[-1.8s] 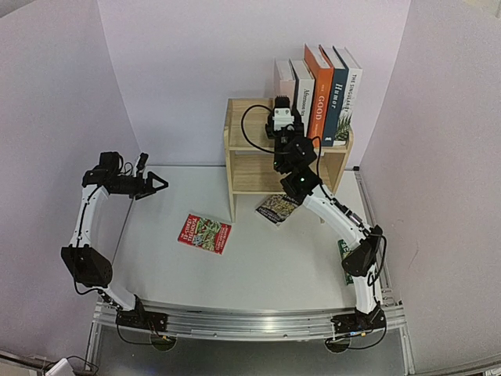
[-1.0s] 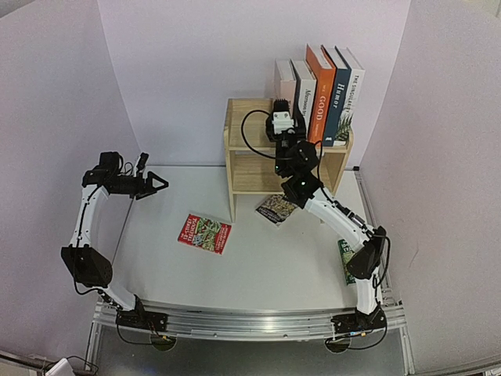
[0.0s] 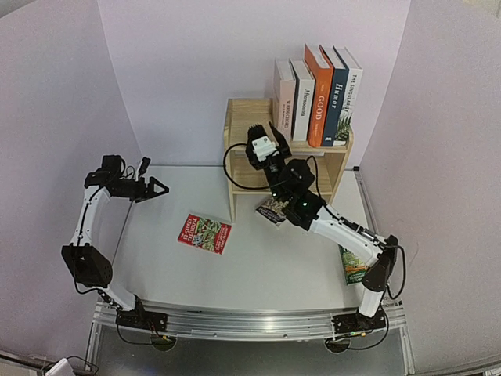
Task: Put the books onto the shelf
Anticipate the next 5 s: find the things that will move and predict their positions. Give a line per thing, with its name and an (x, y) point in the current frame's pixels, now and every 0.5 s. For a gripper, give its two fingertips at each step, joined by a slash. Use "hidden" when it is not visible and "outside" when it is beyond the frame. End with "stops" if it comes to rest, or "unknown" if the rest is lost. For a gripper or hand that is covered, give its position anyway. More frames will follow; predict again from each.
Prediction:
red paperback book: (204, 233) (204, 233) (204, 233) (216, 235) (222, 238) (226, 237) (227, 236) (227, 236) hidden (282, 175) (280, 177)
left gripper: (169, 189)/(169, 192) (187, 225)/(185, 227) (193, 229)/(192, 230) (199, 231)/(197, 234) (202, 237)/(200, 240) (204, 239)/(202, 242) (205, 237)/(203, 239) (198, 228)/(196, 230) (183, 210)/(182, 213) stops
right gripper: (250, 130)/(270, 122) (231, 203)/(235, 205) (232, 226)/(233, 229) (232, 242)/(234, 245) (226, 243)/(226, 251) (223, 239)/(222, 251) (225, 235)/(224, 245) (230, 229)/(230, 236) (242, 217)/(242, 223) (265, 188)/(265, 194) (275, 175)/(275, 182)

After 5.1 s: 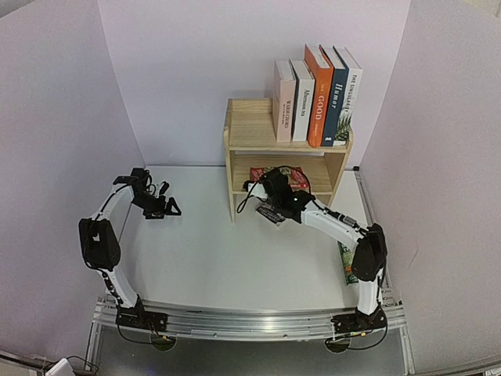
right gripper: (274, 176)/(274, 183) (275, 174)/(275, 185) (276, 174)/(275, 194) (278, 174)/(277, 194) (280, 171)/(278, 191) (279, 170)/(278, 190) (279, 170)/(279, 189) (279, 169)/(279, 189) (273, 185)/(271, 200) (276, 222)/(275, 228) (280, 223)/(279, 227)

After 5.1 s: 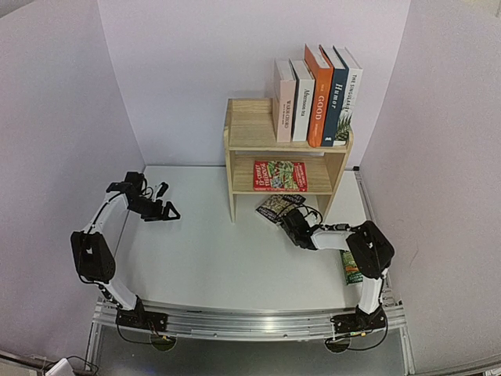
dark purple paperback book: (280, 206) (280, 206) (281, 216) (283, 226) (283, 226) (280, 225) (272, 225) (256, 262) (254, 272) (257, 271) (257, 263)
left gripper: (181, 215)/(179, 219) (181, 215)/(179, 219) (187, 220)/(186, 223) (194, 225)/(193, 228) (210, 242)/(208, 244) (209, 242)/(207, 244) (209, 241)/(208, 244) (224, 252)/(222, 255) (233, 257)/(231, 259) (241, 260)/(239, 261) (239, 254)/(237, 256)
right gripper: (282, 220)/(280, 224) (285, 217)/(283, 221) (286, 232)/(285, 236) (287, 248)/(286, 251) (289, 253)/(287, 257) (294, 230)/(292, 233) (288, 221)/(287, 224) (269, 251)/(269, 254) (262, 256)/(262, 259) (258, 251)/(259, 254) (254, 253)/(253, 261)

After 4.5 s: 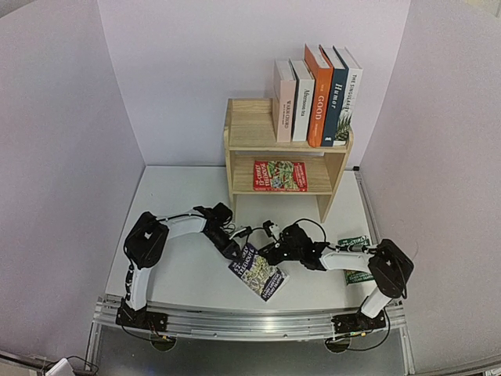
dark purple paperback book: (258, 271) (256, 262) (255, 253) (256, 249) (255, 247) (264, 217) (276, 180) (281, 169) (280, 170) stops
left gripper: (242, 260)/(240, 262) (239, 253)/(237, 255) (236, 247)/(235, 249) (237, 244)/(235, 246) (230, 236)/(229, 238) (213, 226)/(212, 229) (203, 223)/(201, 226) stops
right gripper: (258, 251)/(258, 254) (253, 253)/(253, 261) (249, 256)/(248, 269) (253, 255)/(251, 264) (255, 248)/(254, 255) (264, 216)/(263, 223) (274, 180)/(273, 187) (278, 168)/(278, 175) (277, 170)/(277, 177) (277, 171)/(277, 178) (278, 168)/(278, 184)

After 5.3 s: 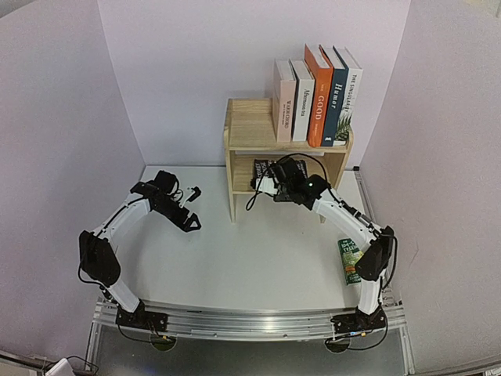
green paperback book: (358, 260) (358, 260) (358, 260) (358, 260) (358, 260) (358, 260) (358, 260) (353, 259) (302, 260) (260, 279) (245, 270)
left gripper: (201, 226)/(200, 229) (202, 227)/(200, 229) (202, 227)/(200, 230) (202, 227)/(200, 230) (202, 228)/(200, 230) (202, 229)/(200, 231) (201, 230)/(200, 233) (201, 230)/(200, 233) (202, 230)/(200, 233) (212, 245)/(210, 249) (217, 249)/(214, 252)
right gripper: (278, 167)/(278, 187) (280, 167)/(280, 188) (281, 166)/(280, 187) (281, 165)/(280, 186) (300, 182)/(300, 199) (328, 208)/(329, 218) (356, 233)/(358, 236) (356, 237)/(359, 240) (317, 248)/(319, 250) (267, 259)/(268, 262) (250, 249)/(251, 252)

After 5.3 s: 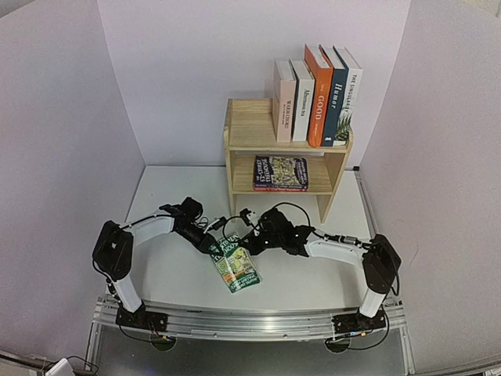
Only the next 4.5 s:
green paperback book: (234, 263) (218, 238) (206, 218) (216, 221) (226, 224) (255, 190) (278, 163) (278, 166) (278, 169) (279, 171)
left gripper: (220, 251)/(217, 255) (206, 231)/(203, 234) (193, 215)/(191, 218) (185, 205)/(180, 213) (178, 197)/(170, 208) (177, 199)/(169, 211) (177, 201)/(167, 212) stops
right gripper: (238, 242)/(240, 245) (226, 228)/(229, 234) (206, 225)/(206, 234) (216, 223)/(215, 231) (225, 221)/(225, 228) (255, 188)/(255, 195) (280, 163)/(280, 170) (280, 165)/(280, 173) (282, 167)/(282, 177) (284, 168)/(284, 185)

